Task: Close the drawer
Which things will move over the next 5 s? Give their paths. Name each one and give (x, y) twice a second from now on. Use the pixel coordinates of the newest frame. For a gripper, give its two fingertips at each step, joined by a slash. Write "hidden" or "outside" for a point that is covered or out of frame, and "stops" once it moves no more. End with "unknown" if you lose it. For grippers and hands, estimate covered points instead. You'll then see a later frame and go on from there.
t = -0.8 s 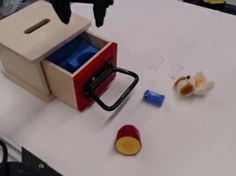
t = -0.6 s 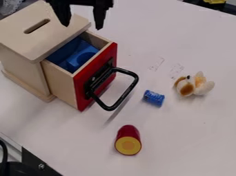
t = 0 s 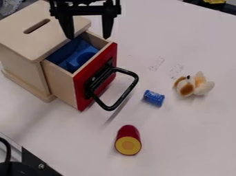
wooden drawer with red front and black handle: (82, 68) (82, 68) (82, 68) (82, 68) (82, 68) (82, 68) (77, 66) (63, 58) (54, 54) (51, 52) (51, 52)
black robot gripper: (70, 39)/(106, 39) (94, 53)/(126, 43) (110, 67)/(135, 55) (121, 79)/(140, 64) (111, 80)/(131, 65) (101, 81)/(122, 66) (92, 80)/(112, 66) (76, 73)/(96, 59) (66, 69)/(86, 55) (62, 67)/(82, 53) (68, 60)/(88, 44)

